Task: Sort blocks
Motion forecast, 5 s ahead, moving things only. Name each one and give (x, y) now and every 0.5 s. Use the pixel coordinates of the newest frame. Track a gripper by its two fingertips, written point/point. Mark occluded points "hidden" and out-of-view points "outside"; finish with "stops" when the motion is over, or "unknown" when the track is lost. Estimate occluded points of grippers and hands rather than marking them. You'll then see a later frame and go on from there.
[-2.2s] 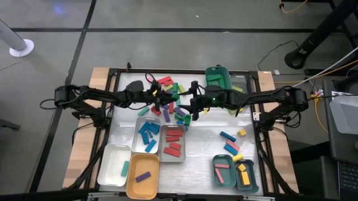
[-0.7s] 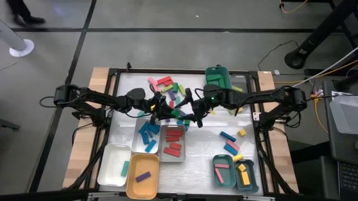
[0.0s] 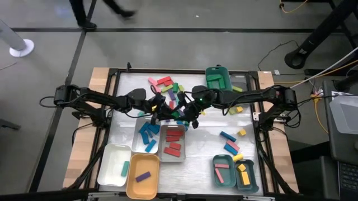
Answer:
green block: (176, 114) (176, 114) (178, 106) (197, 94) (211, 87) (211, 88) (211, 88) (211, 88) (211, 88) hidden hidden
robot's left gripper: (176, 114)/(176, 117) (177, 113)/(175, 118) (177, 104)/(176, 109) (175, 96)/(175, 101) (172, 92)/(174, 97) (172, 88)/(175, 93) (168, 89)/(172, 94) (167, 92)/(171, 96) (166, 95)/(170, 100) stops
robot's right gripper: (174, 119)/(171, 112) (175, 119)/(172, 114) (177, 108)/(175, 103) (201, 88)/(200, 83) (211, 78)/(213, 73) (209, 78)/(212, 72) (188, 71)/(192, 67) (183, 83)/(187, 79) (181, 89)/(185, 85) (181, 92)/(185, 89) (181, 94)/(185, 91)

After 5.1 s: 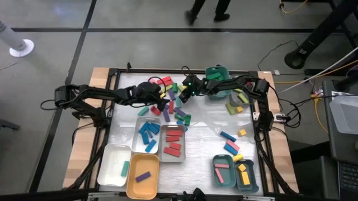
lime green block: (182, 89) (183, 90) (183, 90) (186, 94) (196, 109) (197, 123) (199, 119) (203, 103) (220, 98) (234, 94) (234, 95)
robot's left gripper: (166, 97)/(170, 101) (165, 110)/(167, 114) (166, 112)/(168, 117) (165, 108)/(168, 113) (166, 107)/(169, 112) (167, 109)/(169, 114) (168, 105)/(170, 110) (167, 102)/(169, 107) (167, 102)/(169, 107) (166, 94)/(170, 98) (166, 85)/(170, 91)
robot's right gripper: (182, 94)/(185, 91) (182, 94)/(184, 91) (181, 91)/(183, 88) (188, 96)/(189, 94) (198, 113)/(199, 111) (201, 127)/(201, 124) (202, 122)/(201, 118) (205, 106)/(206, 102) (237, 90)/(239, 87) (243, 90)/(245, 87) (240, 92)/(244, 86)

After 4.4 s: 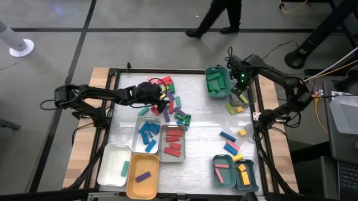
purple block: (163, 106) (163, 106) (163, 106) (163, 106) (163, 106) (163, 106) (163, 104) (163, 103) (157, 125) (145, 157) (142, 165)
robot's left gripper: (167, 97)/(170, 101) (164, 87)/(168, 92) (172, 81)/(173, 89) (172, 92)/(172, 99) (168, 96)/(168, 102) (163, 101)/(163, 108) (163, 104)/(163, 107) (164, 98)/(164, 101) (161, 127)/(160, 130) (143, 160)/(142, 163) (139, 163)/(139, 166)
robot's right gripper: (243, 89)/(245, 86) (240, 92)/(245, 87) (240, 92)/(244, 86) (238, 93)/(243, 88) (237, 93)/(242, 88) (237, 93)/(242, 87) (234, 93)/(238, 88) (223, 90)/(227, 85) (203, 90)/(206, 84) (183, 96)/(187, 90) (177, 101)/(181, 97)

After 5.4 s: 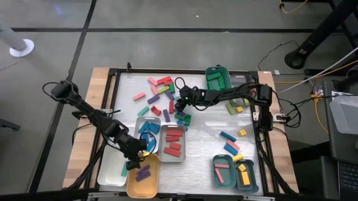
teal block: (178, 102) hidden hidden hidden (175, 100) (167, 96) (158, 93) (153, 94) (150, 95) (150, 96) (148, 102)
robot's left gripper: (139, 163)/(140, 168) (140, 162)/(140, 168) (140, 162)/(140, 168) (143, 160)/(142, 166) (156, 149)/(155, 153) (150, 109)/(151, 112) (144, 92)/(146, 95) (145, 95)/(147, 97) (150, 94)/(152, 96) (152, 95)/(152, 96) (149, 95)/(149, 96)
robot's right gripper: (178, 100)/(183, 96) (177, 102)/(182, 98) (175, 103)/(181, 99) (179, 102)/(181, 100) (176, 102)/(178, 99) (169, 99)/(171, 95) (154, 98)/(155, 93) (151, 97)/(152, 92) (149, 97)/(150, 93) (150, 98)/(150, 93) (152, 98)/(154, 90)

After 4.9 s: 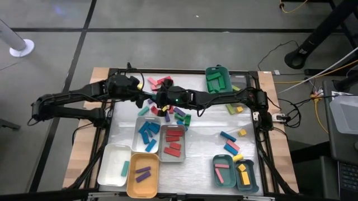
teal block: (150, 97) (137, 122) (123, 148) (116, 162) hidden hidden hidden hidden (124, 160) stops
green block: (187, 120) (187, 120) (187, 120) (187, 120) (187, 120) (187, 120) (187, 120) (187, 120) (187, 117) (197, 106) (214, 89)
robot's left gripper: (151, 95)/(151, 96) (131, 123)/(131, 124) (120, 144)/(121, 145) (114, 161)/(116, 162) (116, 160)/(118, 164) (116, 160)/(119, 164) (116, 160)/(119, 164) (118, 159)/(121, 163) (123, 161)/(125, 165) (144, 122)/(145, 126) (144, 98)/(147, 102)
robot's right gripper: (151, 97)/(153, 89) (172, 107)/(172, 99) (186, 111)/(187, 103) (190, 117)/(189, 109) (192, 120)/(190, 113) (191, 119)/(187, 113) (193, 122)/(188, 117) (194, 123)/(190, 118) (197, 120)/(194, 117) (202, 111)/(199, 107) (213, 87)/(212, 83)

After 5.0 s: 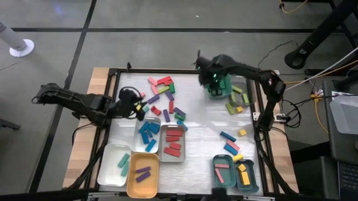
pink block: (139, 96) hidden hidden hidden hidden hidden (153, 102) (157, 106) (163, 114) (168, 120) (171, 121)
robot's left gripper: (144, 98)/(147, 102) (141, 90)/(144, 93) (141, 91)/(144, 94) (138, 93)/(141, 96) (138, 95)/(140, 98) (139, 96)/(141, 98) (150, 98)/(151, 100) (156, 111)/(156, 112) (166, 115)/(166, 116) (171, 120)/(169, 122) (172, 122)/(170, 124)
robot's right gripper: (213, 87)/(212, 83) (220, 79)/(222, 75) (218, 78)/(221, 73) (217, 78)/(220, 71) (217, 78)/(220, 71) (209, 85)/(210, 79) (194, 91)/(192, 83) (182, 110)/(177, 102) (174, 121)/(169, 111) (173, 121)/(169, 111) (173, 121)/(172, 118)

